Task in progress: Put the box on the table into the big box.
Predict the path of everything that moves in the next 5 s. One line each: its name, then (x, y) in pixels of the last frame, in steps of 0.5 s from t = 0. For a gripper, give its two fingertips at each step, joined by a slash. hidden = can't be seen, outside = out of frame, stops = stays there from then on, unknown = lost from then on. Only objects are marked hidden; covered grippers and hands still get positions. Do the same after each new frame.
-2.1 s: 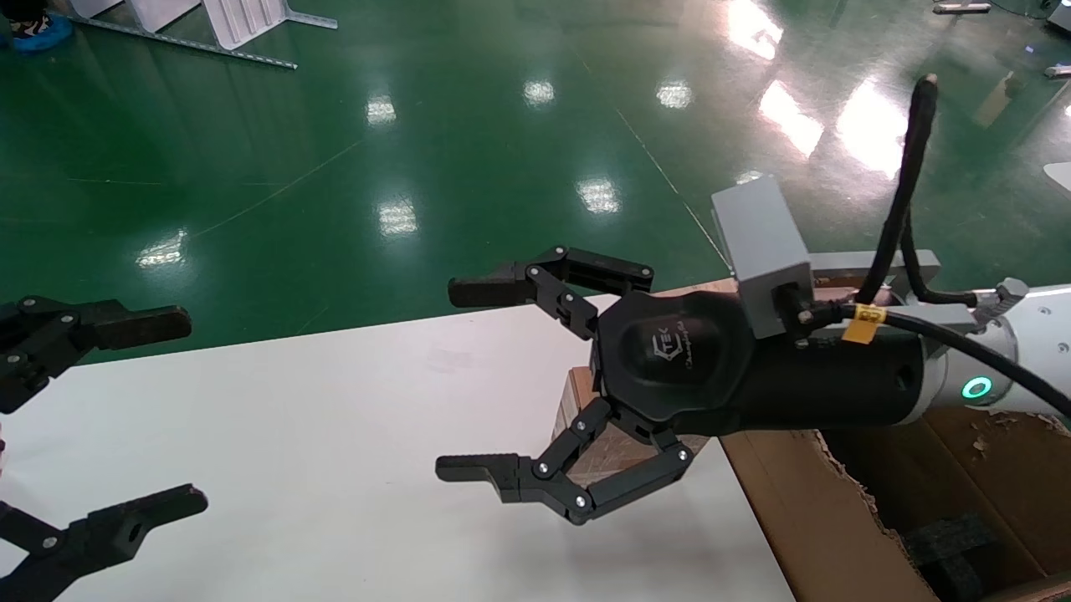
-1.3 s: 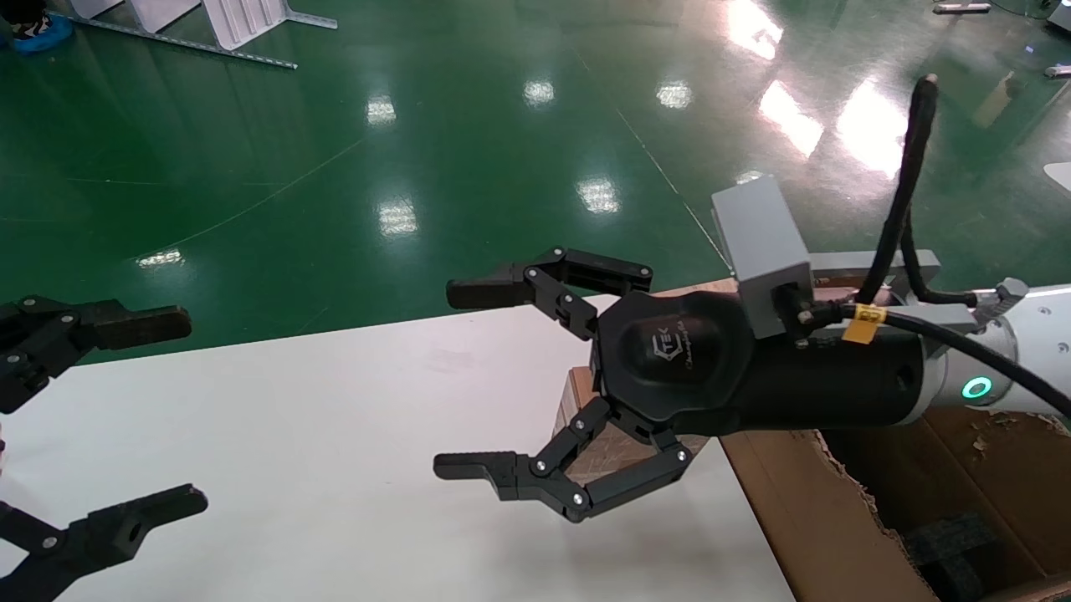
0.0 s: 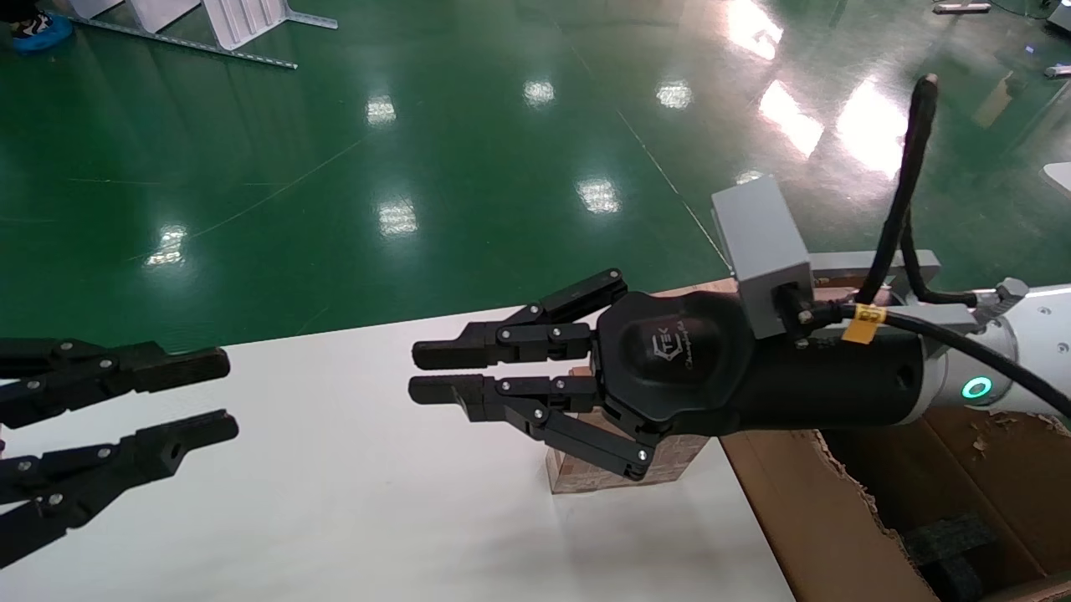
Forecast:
robot's left gripper: (120, 433)/(115, 368) (124, 407)/(123, 390) stops
robot's right gripper: (413, 399)/(415, 370) (460, 372)/(464, 341) (543, 381)/(552, 320) (602, 417)/(614, 334) (586, 429)/(595, 335) (613, 417)/(621, 334) (651, 425)/(656, 349) (659, 424)/(663, 352) (657, 428)/(660, 356) stops

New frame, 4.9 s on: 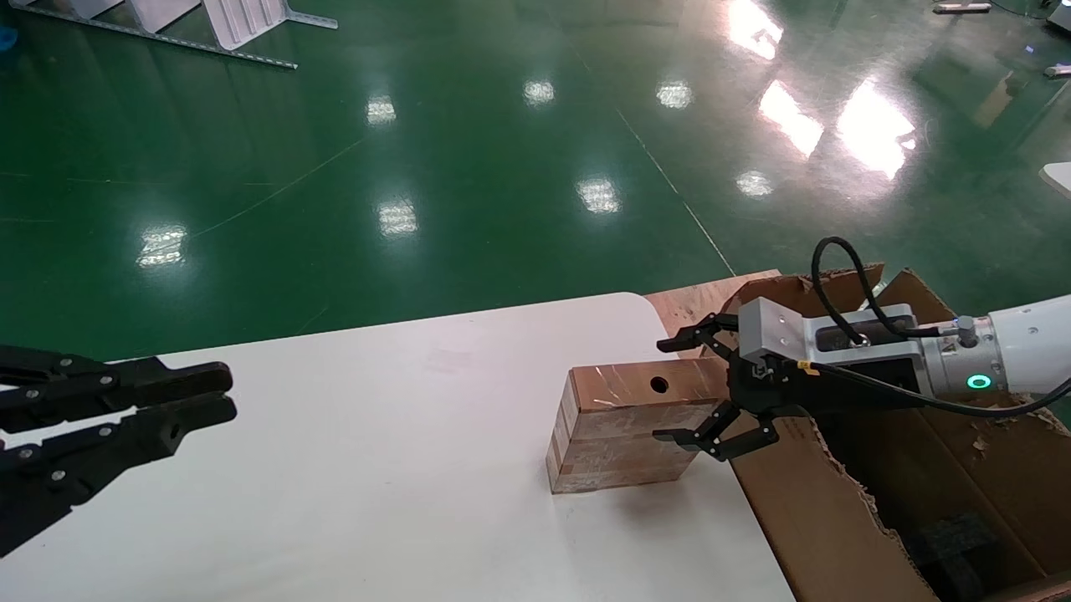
small brown cardboard box: (636, 425) (637, 425) (636, 406) (737, 207) (903, 296) (971, 366) (977, 396) (972, 414) (962, 426) (953, 437) (957, 441)
robot's left gripper: (124, 405)/(123, 390) (120, 428)/(116, 370) (102, 468)/(94, 344) (86, 489)/(79, 334) stops
robot's right gripper: (656, 430)/(658, 361) (651, 422)/(653, 369) (644, 392)/(647, 359) (764, 228)/(776, 197) (970, 261)/(990, 241) (996, 322)/(1018, 311) (1010, 357)/(1035, 350) (1003, 389)/(1027, 381) (974, 409)/(997, 401) (961, 423)/(983, 416) (961, 425)/(983, 419)

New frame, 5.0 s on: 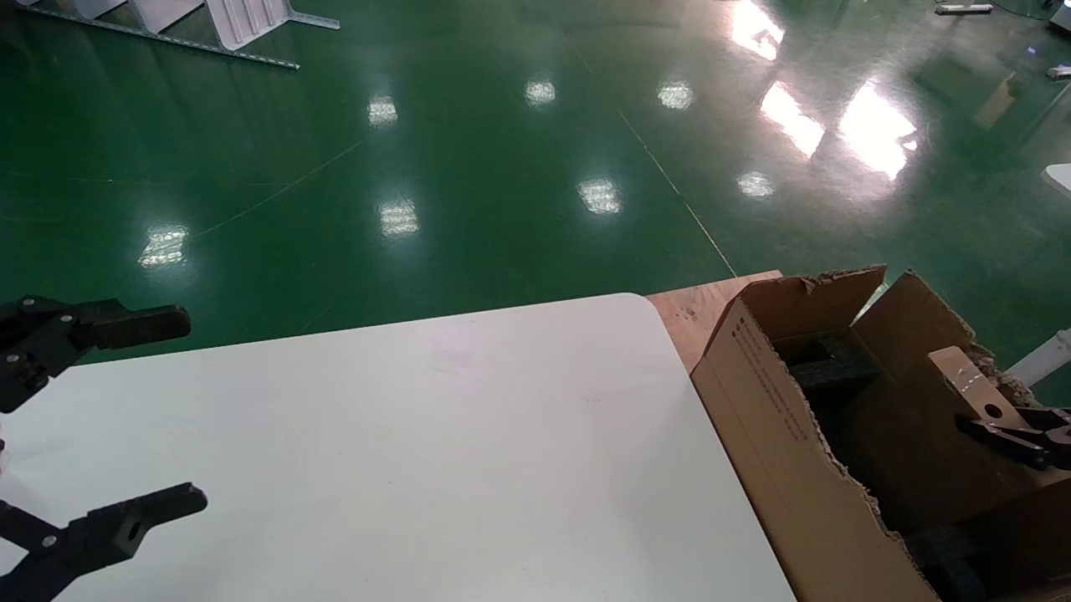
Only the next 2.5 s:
small brown cardboard box: (957, 441) (946, 439) (906, 465) (887, 478) stops
robot's right gripper: (961, 425)/(983, 419) (959, 429)/(983, 422) (953, 429)/(989, 418) (887, 345)/(932, 321) (854, 249)/(903, 211) (810, 241)/(855, 199)

